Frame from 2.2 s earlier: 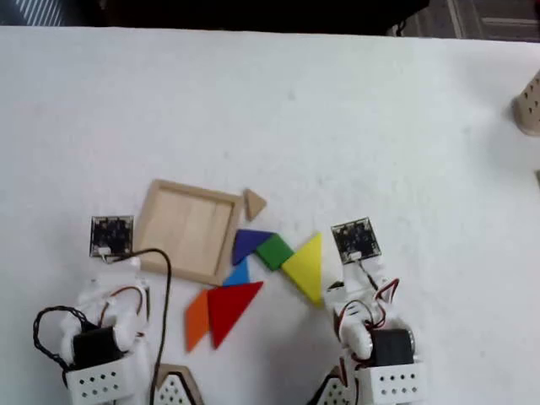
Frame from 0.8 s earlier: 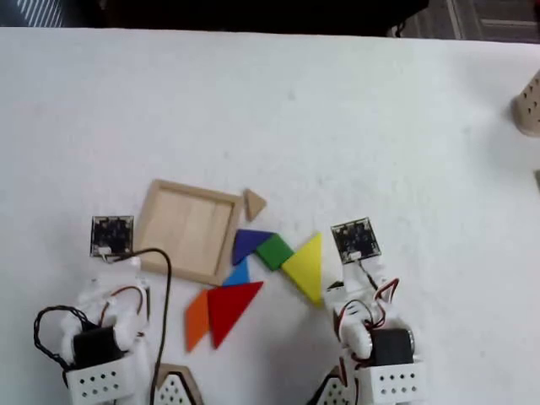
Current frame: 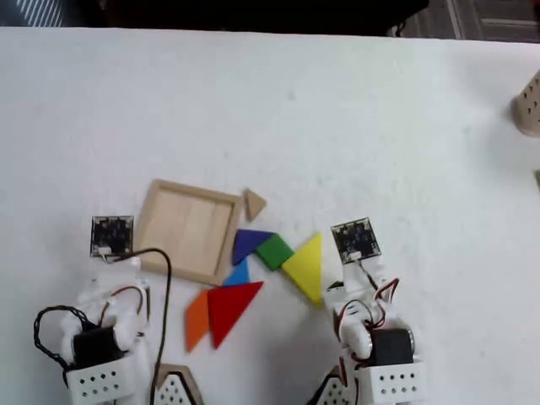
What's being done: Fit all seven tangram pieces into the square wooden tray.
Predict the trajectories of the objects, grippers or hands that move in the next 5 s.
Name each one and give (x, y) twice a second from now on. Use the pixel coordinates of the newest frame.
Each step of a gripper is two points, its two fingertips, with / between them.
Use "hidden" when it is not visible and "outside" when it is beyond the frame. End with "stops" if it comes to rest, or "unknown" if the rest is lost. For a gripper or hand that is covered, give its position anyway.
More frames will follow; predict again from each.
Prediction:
square wooden tray: (185, 232) (185, 232) (185, 232) (185, 232) (185, 232) (185, 232) (185, 232) (184, 231) (197, 228) (205, 226) (204, 226)
purple triangle: (249, 242) (249, 242) (249, 242) (249, 242) (249, 242) (249, 242) (251, 240) (251, 230) (265, 235) (273, 238) (274, 237)
green square: (274, 251) (274, 251) (274, 251) (274, 251) (274, 251) (275, 250) (278, 247) (279, 241) (290, 248) (297, 251) (300, 251)
large yellow triangle: (306, 267) (306, 267) (306, 267) (306, 267) (306, 267) (306, 267) (306, 267) (306, 267) (312, 274) (316, 278) (316, 278)
small tan triangle: (254, 204) (254, 204) (254, 204) (254, 204) (254, 204) (254, 204) (254, 204) (254, 202) (268, 204) (276, 205) hidden
left gripper: (118, 272)/(125, 272) (116, 267)/(123, 267) (150, 257)/(160, 261) (200, 244)/(221, 258) (229, 224)/(261, 245) (239, 217)/(267, 234) (239, 234)/(260, 251) (229, 221)/(246, 236) (247, 225)/(262, 240) (259, 229)/(274, 244) (262, 230)/(278, 246)

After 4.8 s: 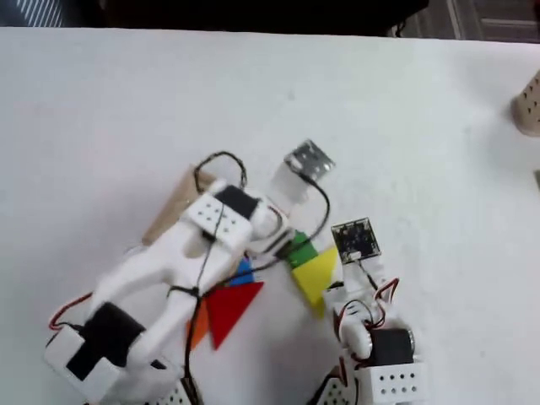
purple triangle: (272, 238) (277, 235) (289, 227) (288, 223) (281, 214) (266, 196) stops
green square: (300, 251) (300, 251) (314, 243) (319, 238) stops
left gripper: (260, 230)/(278, 247) (264, 229)/(279, 245) (280, 219)/(292, 234) (281, 214)/(294, 230) (274, 206)/(288, 221) (258, 191)/(278, 201) (257, 192)/(287, 210) (257, 192)/(293, 210) (257, 192)/(291, 214) (258, 192)/(287, 210) (258, 192)/(283, 206)

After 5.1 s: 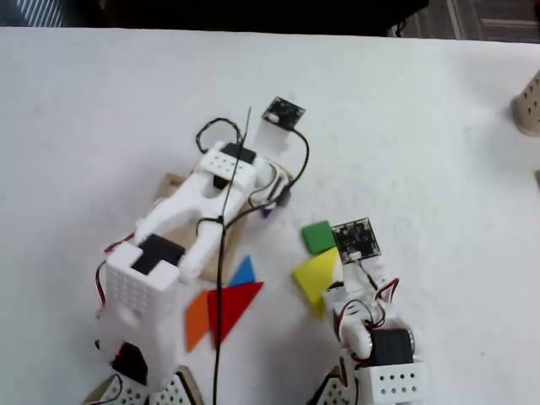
purple triangle: (267, 197) (265, 195) (264, 192) (262, 190) (216, 176) (198, 193) (181, 209) (170, 219) hidden hidden (171, 201)
left gripper: (258, 192)/(283, 205) (257, 190)/(280, 202) (256, 188)/(278, 199) (256, 186)/(275, 196) (209, 174)/(231, 181) (191, 188)/(223, 198) (173, 203)/(216, 216) (168, 218)/(206, 231) (178, 228)/(195, 237) (169, 217)/(186, 226) (164, 206)/(181, 215)

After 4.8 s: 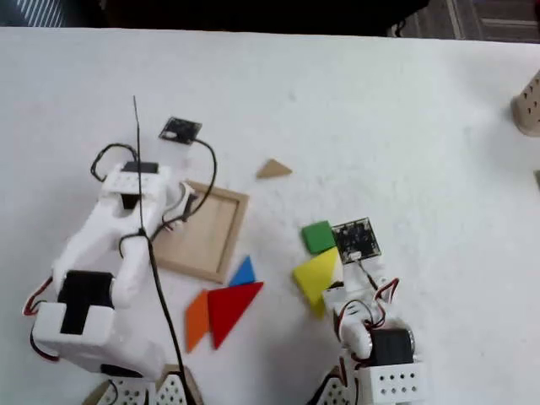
square wooden tray: (194, 229) (189, 223) (189, 223) (189, 223) (189, 223) (189, 223) (192, 223) (194, 222) (202, 223) (222, 236) (222, 236)
purple triangle: (170, 205) (173, 194) (175, 189) (175, 189) (175, 189) (175, 189) (176, 190) (175, 190) (179, 195) (201, 208) (200, 207)
small blue triangle: (244, 273) (244, 273) (244, 273) (244, 273) (244, 273) (244, 273) (244, 273) (244, 273) (246, 275) (254, 281) (254, 281)
left gripper: (164, 210)/(181, 219) (165, 201)/(181, 209) (148, 213)/(161, 219) (132, 217)/(144, 221) (115, 221)/(127, 223) (102, 215)/(114, 216) (100, 207)/(111, 208) stops
right gripper: (346, 285)/(354, 283) (346, 285)/(354, 283) (347, 285)/(355, 283) (312, 262)/(321, 261) (277, 240)/(286, 239) (247, 226)/(257, 226) (243, 214)/(253, 214) (246, 200)/(256, 199) (254, 189)/(264, 187) (292, 194)/(302, 191) (288, 218)/(298, 216)

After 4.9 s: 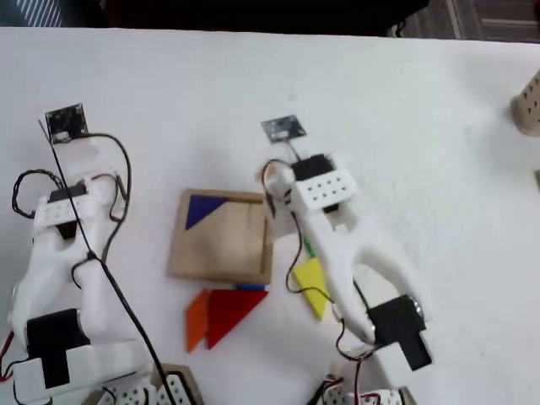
orange parallelogram: (197, 321) (197, 321) (197, 321) (197, 321) (197, 321) (197, 321) hidden (186, 306) (186, 306) hidden hidden
left gripper: (100, 207)/(111, 208) (100, 207)/(111, 208) (100, 207)/(111, 208) (100, 207)/(111, 208) (100, 207)/(111, 208) (100, 207)/(111, 208) (100, 207)/(111, 208) (93, 212)/(105, 210) stops
right gripper: (292, 220)/(302, 218) (274, 211)/(284, 209) (256, 203)/(266, 200) (240, 200)/(250, 197) (231, 224)/(241, 219) (223, 248)/(231, 242) (213, 303)/(220, 294) (214, 307)/(222, 299) (211, 299)/(225, 289) (194, 309)/(219, 294) (185, 318)/(212, 302)

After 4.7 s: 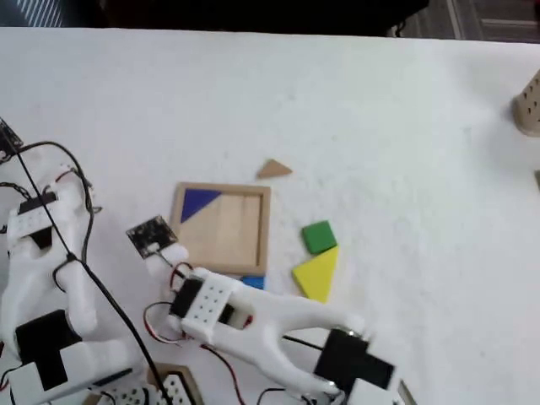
orange parallelogram: hidden hidden (197, 316) (210, 287) (227, 238) (223, 236) (222, 234) hidden hidden hidden hidden
left gripper: (89, 213)/(101, 209) (89, 212)/(101, 209) (89, 212)/(101, 209) (89, 212)/(100, 208) (89, 212)/(100, 208) (89, 212)/(100, 208) (92, 212)/(104, 208) (139, 221)/(151, 221) (198, 232)/(209, 236) (206, 237)/(217, 242) (202, 240)/(213, 246)
right gripper: (185, 317)/(214, 300) (185, 318)/(211, 303) (186, 319)/(208, 305) (199, 291)/(220, 280) (216, 241)/(238, 235) (212, 238)/(235, 233) (209, 233)/(238, 226) (255, 214)/(277, 211) (312, 193)/(324, 193) (322, 190)/(333, 191) (321, 191)/(332, 192)

